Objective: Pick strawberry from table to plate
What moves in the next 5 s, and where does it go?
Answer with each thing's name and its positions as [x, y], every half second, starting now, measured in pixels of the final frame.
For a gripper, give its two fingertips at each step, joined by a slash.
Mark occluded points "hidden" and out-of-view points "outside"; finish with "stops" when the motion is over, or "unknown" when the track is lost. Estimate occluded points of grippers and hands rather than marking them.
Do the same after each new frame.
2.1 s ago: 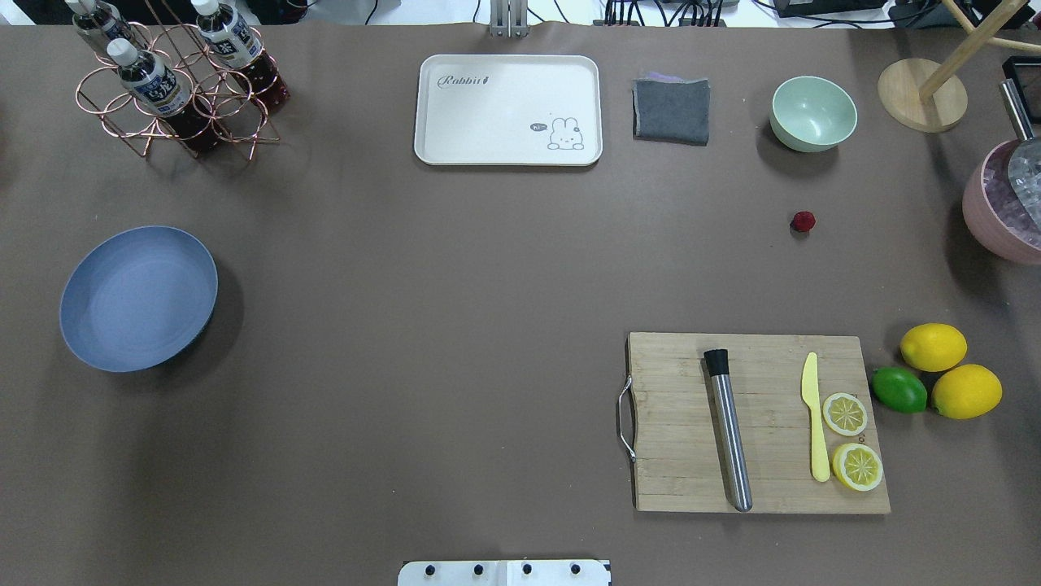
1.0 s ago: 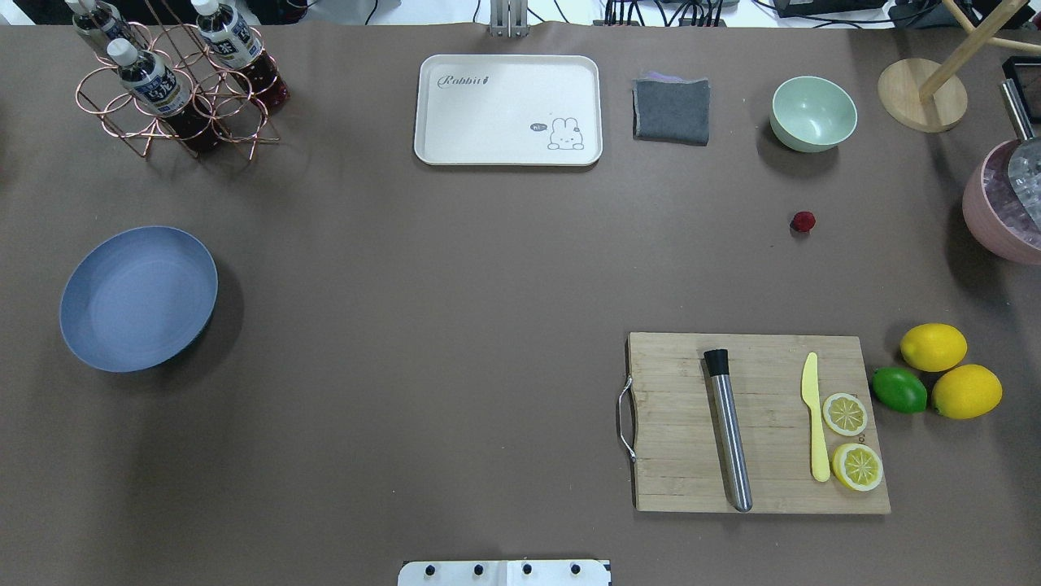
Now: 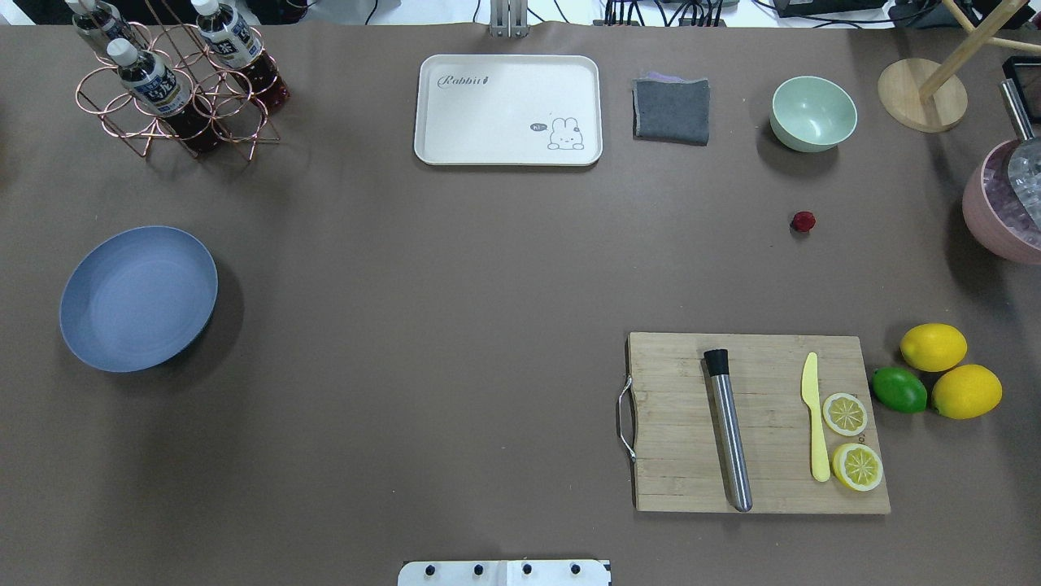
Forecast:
blue plate: [138, 298] [138, 298] [138, 298] [138, 298] [138, 298] [138, 298] [138, 298] [142, 296] [153, 290] [220, 245] [393, 248]
robot's left gripper: outside outside outside outside outside [7, 225]/[64, 236] [39, 248]/[89, 258] [50, 259]/[89, 267] [75, 266]/[80, 267] [169, 222]/[172, 221] [336, 243]/[338, 242]
robot's right gripper: outside outside outside outside outside outside [992, 217]/outside [984, 219]/[1037, 200] [976, 213]/[1029, 197] [880, 206]/[934, 196] [808, 203]/[860, 193]

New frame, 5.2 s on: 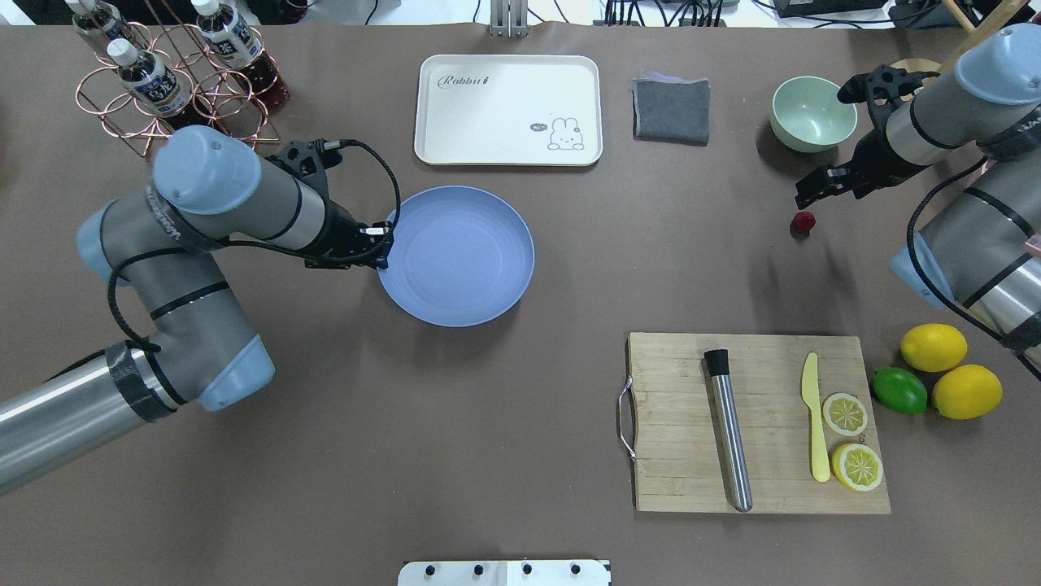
blue plate: [455, 256] [483, 276] [511, 296] stops
red strawberry: [802, 221] [797, 218] [793, 216] [705, 244] [592, 282] [539, 304] [539, 314] [551, 323] stops
robot's left gripper: [371, 259]/[373, 258] [421, 298]/[424, 297] [427, 307]/[444, 302] [360, 279]/[416, 266] [238, 231]/[294, 227] [178, 220]/[235, 221] [170, 215]/[226, 215] [118, 184]/[175, 179] outside/[26, 179] outside outside
robot's right gripper: [795, 205]/[847, 195] [779, 223]/[826, 211] [780, 223]/[800, 218] [711, 214]/[730, 211] [572, 274]/[592, 273] [509, 310]/[530, 310] [499, 300]/[547, 300] [599, 199]/[661, 206] [869, 146]/[928, 142] outside outside

